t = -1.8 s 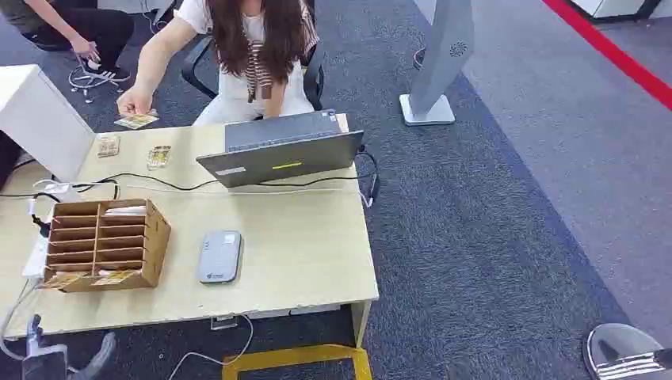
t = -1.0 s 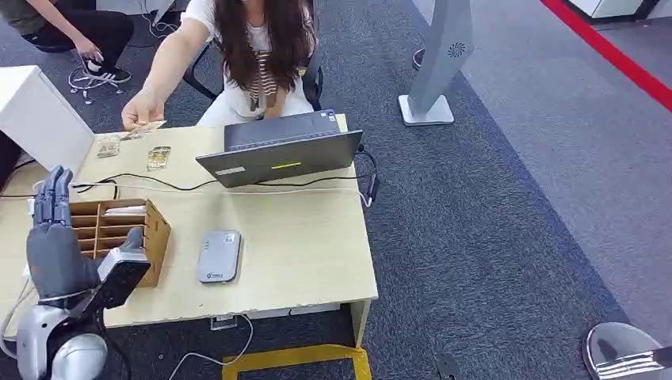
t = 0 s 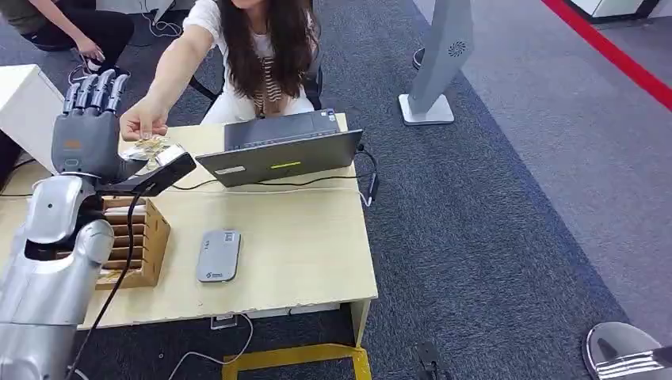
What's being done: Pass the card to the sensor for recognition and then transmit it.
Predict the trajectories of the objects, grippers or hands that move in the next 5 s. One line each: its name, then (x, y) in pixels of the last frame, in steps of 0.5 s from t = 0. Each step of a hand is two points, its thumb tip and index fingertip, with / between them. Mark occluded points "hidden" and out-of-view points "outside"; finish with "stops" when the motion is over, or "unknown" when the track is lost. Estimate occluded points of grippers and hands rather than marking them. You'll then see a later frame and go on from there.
yellow printed card: (147, 149) (141, 139) (134, 128) (151, 166) (169, 199) (189, 225) (207, 244) (214, 237) (191, 189) (156, 124) (142, 96)
left robot hand: (143, 157)/(125, 76) (137, 145)/(127, 97) (130, 133)/(128, 119) (149, 171)/(149, 158) (168, 204)/(169, 192) (185, 229)/(186, 217) (202, 248)/(203, 235) (208, 242)/(209, 230) (185, 195)/(186, 182) (148, 130)/(148, 117) (134, 108)/(132, 86)
right robot hand: (423, 364)/(425, 344) (421, 364)/(422, 344) (418, 363)/(418, 343) (417, 365)/(418, 345) (416, 365)/(417, 346) (415, 365)/(416, 345) (412, 364)/(413, 344) (411, 363)/(411, 343) (410, 364)/(411, 344) (407, 363)/(408, 343) (404, 361)/(404, 341)
woman's hand: (146, 136)/(133, 139) (141, 131)/(137, 139) (136, 126)/(141, 140) (177, 127)/(175, 137) (202, 128)/(196, 135) (204, 128)/(197, 135) (205, 128)/(197, 135) (203, 128)/(196, 135) (183, 117)/(182, 128) (148, 97)/(156, 113) (137, 93)/(141, 104)

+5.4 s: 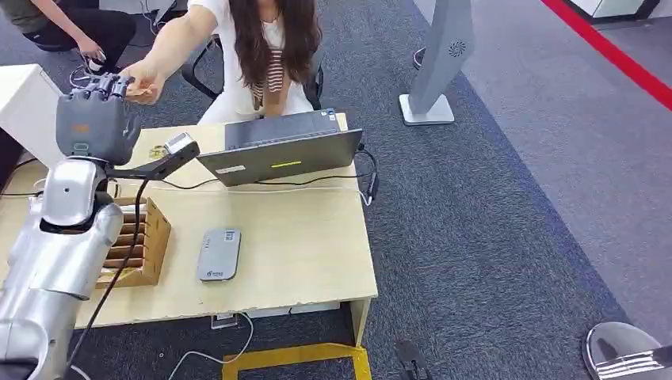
yellow printed card: (138, 91) (153, 139) (157, 148) (159, 154) stops
yellow printed card: (113, 276) hidden hidden (113, 276) (113, 276) (113, 276) (113, 276) (113, 276) (118, 272) (117, 258) (111, 212)
left robot hand: (135, 118)/(129, 79) (171, 210)/(150, 148) (148, 272)/(136, 212) (131, 308)/(124, 249) (124, 304)/(113, 246) (117, 300)/(103, 242) (118, 293)/(103, 234) (117, 287)/(106, 244) (112, 277)/(110, 264) (110, 262)/(109, 250) (104, 216)/(102, 203)
right robot hand: (404, 361)/(403, 341) (412, 370)/(414, 351) (421, 374)/(424, 356) (427, 377)/(430, 359) (427, 376)/(429, 358) (426, 376)/(428, 357) (424, 375)/(425, 356) (425, 375)/(426, 356) (424, 375)/(425, 356) stops
woman's hand: (130, 89)/(134, 97) (152, 130)/(140, 134) (230, 120)/(222, 129) (277, 113)/(272, 126) (277, 113)/(271, 127) (277, 113)/(271, 128) (277, 113)/(271, 128) (277, 113)/(271, 128) (277, 113)/(271, 128) (277, 113)/(270, 128) (230, 107)/(227, 125)

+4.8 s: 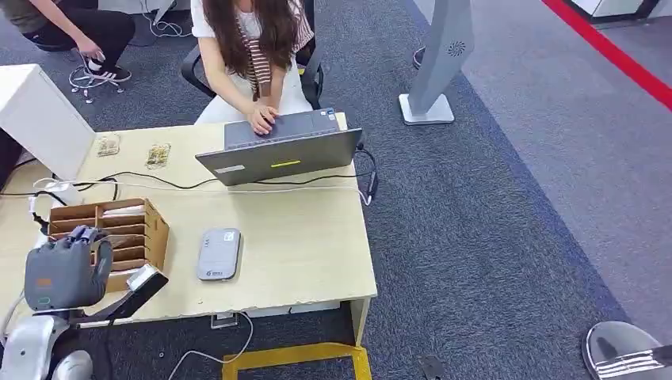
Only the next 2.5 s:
yellow printed card: (111, 239) (111, 171) (117, 133) (133, 140) (149, 148) (159, 152)
left robot hand: (105, 245)/(103, 232) (102, 174)/(101, 160) (101, 131)/(100, 118) outside outside outside
right robot hand: (424, 375)/(426, 356) (415, 368)/(416, 348) (410, 363)/(411, 343) outside outside outside
woman's hand: (277, 113)/(270, 128) (160, 97)/(162, 120) (99, 94)/(104, 118) (119, 112)/(119, 128) (140, 130)/(135, 137) (152, 141)/(144, 143)

